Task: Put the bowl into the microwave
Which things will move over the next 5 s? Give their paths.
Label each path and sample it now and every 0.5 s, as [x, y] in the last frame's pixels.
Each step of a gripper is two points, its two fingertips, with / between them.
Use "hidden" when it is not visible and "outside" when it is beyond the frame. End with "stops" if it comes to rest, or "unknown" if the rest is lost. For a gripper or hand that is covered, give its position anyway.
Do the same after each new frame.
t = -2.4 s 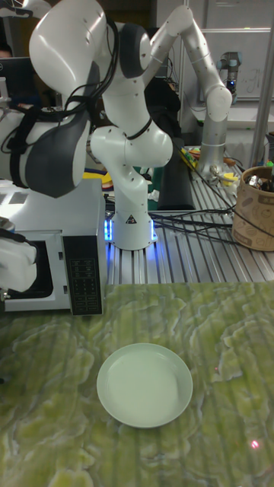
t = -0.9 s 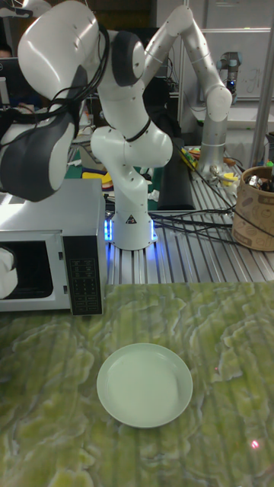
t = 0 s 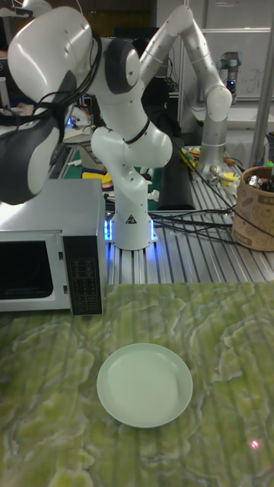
robot gripper: outside outside outside outside [25, 285]/[64, 303] [28, 286]/[61, 301] [33, 288]/[57, 299] [37, 289]/[53, 296] [41, 291]/[50, 294] [45, 293]/[49, 295] [48, 299]/[53, 300]

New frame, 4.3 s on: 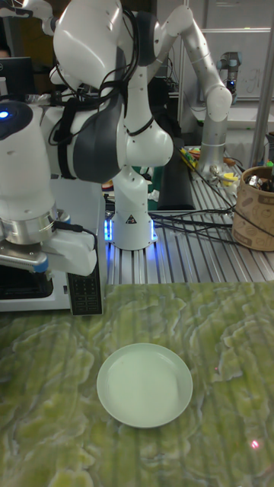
robot gripper: [43, 291]/[48, 293] [47, 297]/[52, 298] [57, 306]/[62, 308] [77, 322]/[82, 324] [94, 332]/[99, 334] [107, 338]/[112, 339] [108, 338]/[113, 340] [112, 341]/[118, 343] [131, 352]/[136, 354] [137, 357]/[147, 361] [140, 361]/[159, 367]

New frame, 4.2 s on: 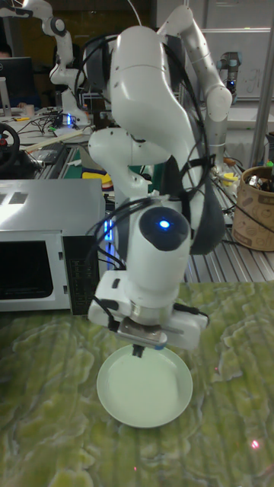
robot gripper: [134, 355]/[140, 356] [138, 359]/[152, 363] [142, 363]/[164, 370] [145, 367]/[176, 377] [149, 372]/[189, 384] [154, 375]/[200, 389] [161, 378]/[206, 391] [163, 379]/[208, 392] [164, 380]/[209, 393] [164, 380]/[209, 392] [166, 381]/[208, 391]

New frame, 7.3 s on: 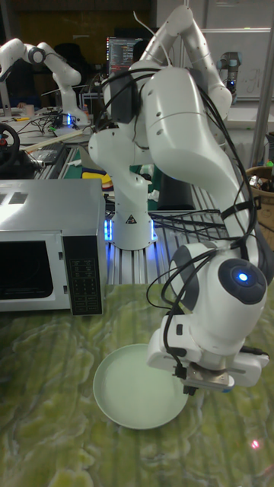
pale green shallow bowl: [141, 386] [140, 389] [138, 392] [137, 394] stops
robot gripper: [186, 393]/[191, 395] [185, 395]/[190, 397] [183, 397]/[189, 399] [182, 399]/[188, 400] [182, 399]/[188, 401] [182, 400]/[188, 402] [179, 400]/[191, 403] [173, 398]/[197, 404] [166, 396]/[204, 406] [161, 397]/[205, 409] [157, 401]/[203, 411]

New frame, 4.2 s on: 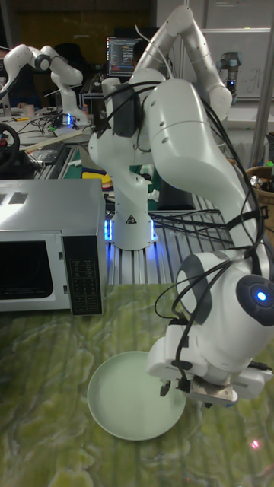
pale green shallow bowl: [137, 396] [137, 396] [136, 396] [135, 396] [134, 396] [132, 396] [129, 398] [121, 395] [105, 383] [89, 371] [78, 364]
robot gripper: [163, 395]/[207, 407] [159, 399]/[204, 410] [158, 402]/[201, 411] [165, 403]/[194, 410] [171, 404]/[188, 408] [176, 405]/[182, 407] [174, 402]/[180, 404] [166, 398]/[172, 400] [149, 390]/[155, 393] [133, 383]/[138, 386] [121, 378]/[126, 382]

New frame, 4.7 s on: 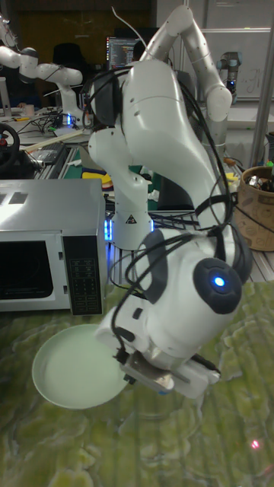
pale green shallow bowl: [83, 366] [74, 362] [63, 358] [54, 354] [48, 351] [32, 344] [16, 337] [5, 328] [2, 318] [1, 315] [1, 307]
robot gripper: [126, 380]/[131, 383] [116, 376]/[121, 380] [103, 373]/[108, 376] [94, 369]/[99, 373] [89, 367]/[93, 371] [67, 360]/[72, 364] [45, 354]/[50, 358] [28, 346]/[32, 350] [19, 339]/[22, 344] [16, 336]/[20, 341] [7, 329]/[10, 334]

